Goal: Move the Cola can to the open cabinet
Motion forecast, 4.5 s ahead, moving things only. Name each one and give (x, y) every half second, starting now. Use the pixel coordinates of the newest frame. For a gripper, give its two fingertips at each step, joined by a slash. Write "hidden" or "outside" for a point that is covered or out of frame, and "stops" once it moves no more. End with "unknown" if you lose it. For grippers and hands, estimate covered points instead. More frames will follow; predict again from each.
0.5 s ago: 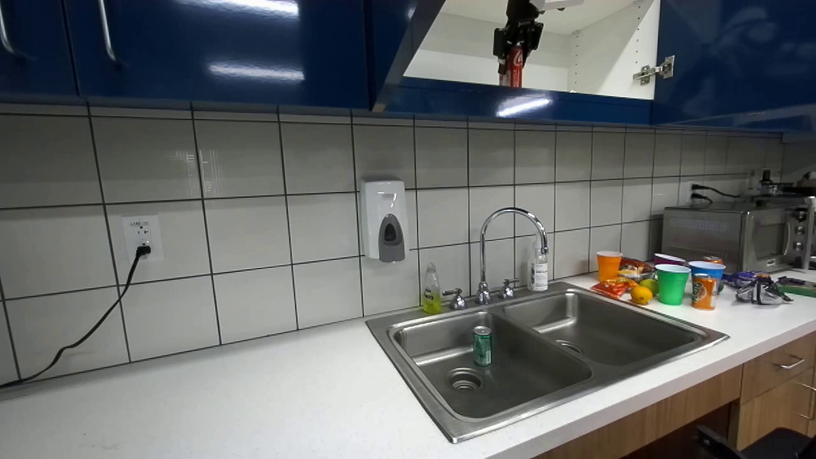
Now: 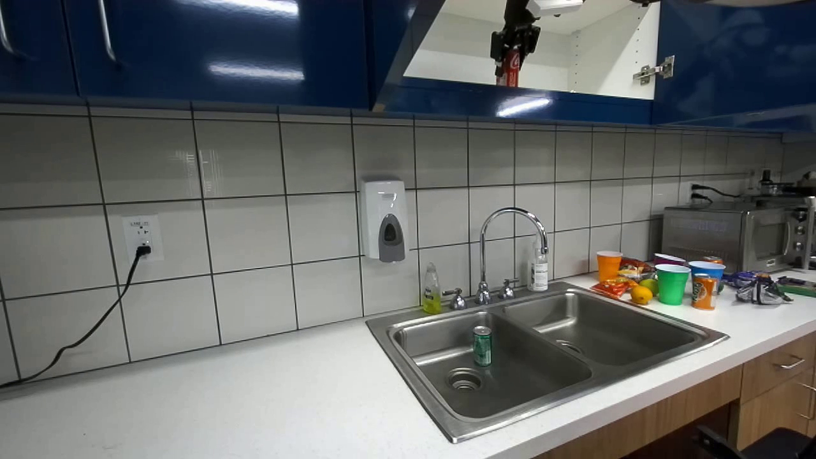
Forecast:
gripper: (517, 71)/(501, 76) (517, 73)/(501, 77) (522, 79)/(499, 85) (523, 81)/(500, 87) (523, 76)/(500, 81) (535, 66)/(512, 68) (540, 59)/(517, 57) (543, 67)/(521, 62) (550, 89)/(528, 82) (554, 119)/(533, 114)

